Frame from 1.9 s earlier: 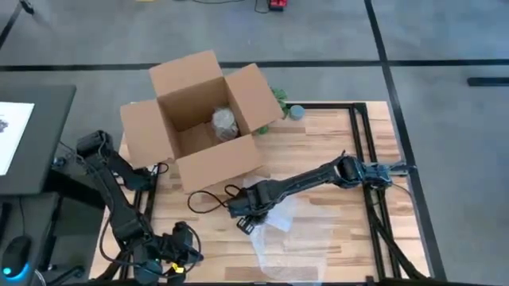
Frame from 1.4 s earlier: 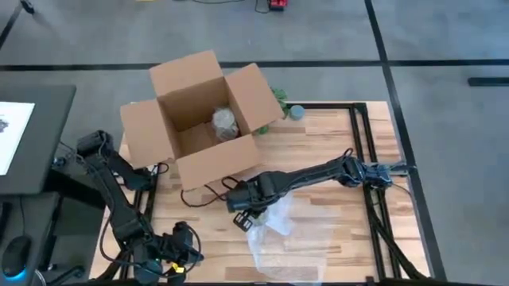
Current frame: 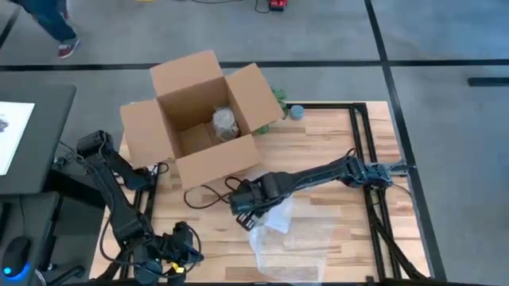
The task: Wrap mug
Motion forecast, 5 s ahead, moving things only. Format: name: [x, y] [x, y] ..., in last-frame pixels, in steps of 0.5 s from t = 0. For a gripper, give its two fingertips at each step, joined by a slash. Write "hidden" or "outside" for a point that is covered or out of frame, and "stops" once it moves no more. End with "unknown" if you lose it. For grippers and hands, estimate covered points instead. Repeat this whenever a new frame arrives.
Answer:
right gripper: [258, 215]/[251, 208] [289, 243]/[277, 235] [277, 234]/[266, 222] [268, 222]/[258, 209] [265, 216]/[256, 203] [265, 214]/[256, 203] [264, 214]/[254, 204] [259, 217]/[250, 207] [255, 220]/[247, 209] [252, 222]/[244, 211] [249, 225]/[242, 214]

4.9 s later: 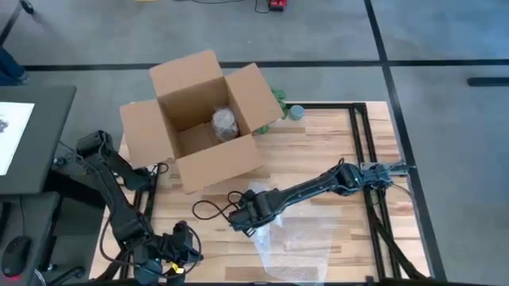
bubble wrap sheet: [292, 234] [291, 234] [291, 234] [291, 234] [291, 232] [290, 229] [286, 224] [284, 221] stops
left gripper: [203, 259]/[203, 257] [203, 259]/[203, 257] [203, 259]/[203, 257] [203, 259]/[203, 257] [203, 259]/[203, 257] [203, 259]/[203, 257] [203, 259]/[203, 257] [202, 259]/[202, 257] [201, 260]/[201, 258] [200, 261]/[200, 258] [210, 251]/[210, 249]
right gripper: [250, 223]/[243, 213] [255, 223]/[247, 211] [259, 215]/[249, 204] [258, 214]/[248, 203] [257, 219]/[247, 208] [256, 221]/[247, 211] [258, 220]/[248, 214] [269, 216]/[259, 210] [285, 209]/[277, 202] [301, 202]/[294, 193] [298, 183]/[291, 173]

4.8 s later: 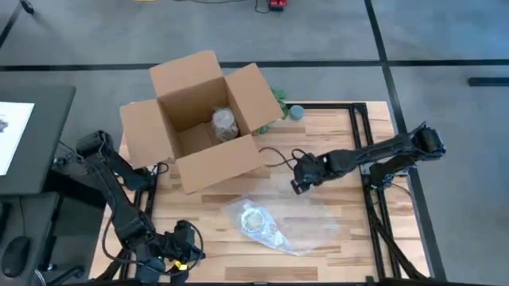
bubble wrap sheet: [283, 218] [283, 218] [285, 216] [285, 214] [284, 212] [284, 212] [285, 213] [285, 214] [285, 212] [278, 209] [266, 211]
left gripper: [205, 257]/[205, 254] [216, 243]/[216, 241] [224, 235]/[224, 232] [229, 233]/[229, 230] [235, 231]/[235, 228] [239, 230]/[239, 226] [240, 227]/[240, 224] [242, 225]/[242, 222] [243, 224]/[243, 220] [244, 221]/[244, 218] [249, 220]/[249, 217]
right gripper: [301, 184]/[294, 173] [294, 181]/[287, 172] [296, 180]/[291, 175] [290, 178]/[286, 174] [284, 176]/[281, 174] [286, 180]/[283, 177] [301, 191]/[296, 186] [316, 203]/[309, 195] [326, 218]/[320, 211] [307, 209]/[305, 207] [279, 203]/[278, 201]

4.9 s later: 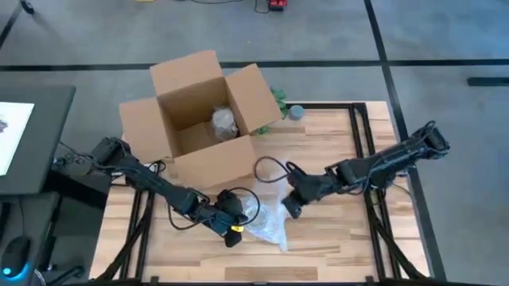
bubble wrap sheet: [266, 211] [262, 211] [259, 211] [261, 214] [261, 216] stops
left gripper: [247, 220]/[247, 217] [256, 219]/[256, 216] [243, 225]/[243, 222] [243, 220]/[243, 217] [241, 221]/[240, 218] [235, 228]/[235, 225] [229, 232]/[229, 230] [223, 237]/[223, 234] [222, 235]/[222, 233] [218, 239]/[218, 236] [216, 241]/[216, 238]
right gripper: [284, 203]/[282, 200] [261, 206]/[259, 203] [258, 217]/[256, 214] [255, 229]/[254, 226] [258, 239]/[256, 234] [264, 240]/[260, 232] [265, 231]/[258, 224] [266, 222]/[256, 216] stops

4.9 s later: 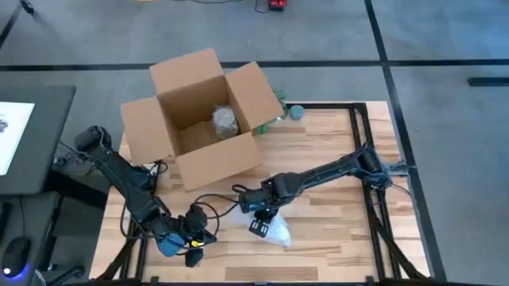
left gripper: [216, 241]/[216, 238] [216, 241]/[216, 238] [216, 241]/[216, 238] [216, 241]/[216, 238] [216, 241]/[216, 238] [217, 241]/[217, 238] [217, 241]/[217, 238] [221, 236]/[221, 234] [227, 231]/[227, 228] [234, 242]/[234, 238] [240, 241]/[240, 235]
right gripper: [270, 220]/[254, 214] [272, 223]/[256, 218] [274, 227]/[258, 222] [273, 225]/[259, 220] [271, 222]/[258, 216] [270, 221]/[257, 215] [269, 220]/[256, 214] [277, 220]/[264, 216] [273, 206]/[260, 202] [273, 208]/[261, 205] [276, 213]/[264, 212]

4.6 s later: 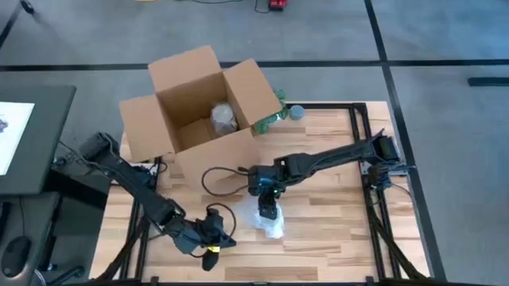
white mug: [269, 214] [268, 218] [268, 223] [269, 225] [270, 226] [268, 227] [259, 235] stops
bubble wrap sheet: [263, 215] [264, 220] [265, 225] [264, 227] [264, 227] [261, 228] [251, 241] [254, 245] stops
left gripper: [235, 245]/[235, 241] [242, 240]/[241, 233] [248, 235]/[246, 224] [250, 233]/[249, 224] [251, 232]/[250, 226] [253, 231]/[252, 228] [256, 235]/[255, 232] [257, 238]/[256, 235] [258, 237]/[257, 234] [251, 237]/[250, 234] [245, 236]/[244, 226]
right gripper: [274, 209]/[262, 207] [276, 214]/[265, 213] [279, 219]/[268, 219] [284, 220]/[273, 219] [289, 220]/[279, 217] [288, 224]/[280, 220] [273, 228]/[266, 223] [273, 227]/[266, 222] [262, 235]/[254, 226] [259, 237]/[252, 228] [268, 237]/[259, 230]

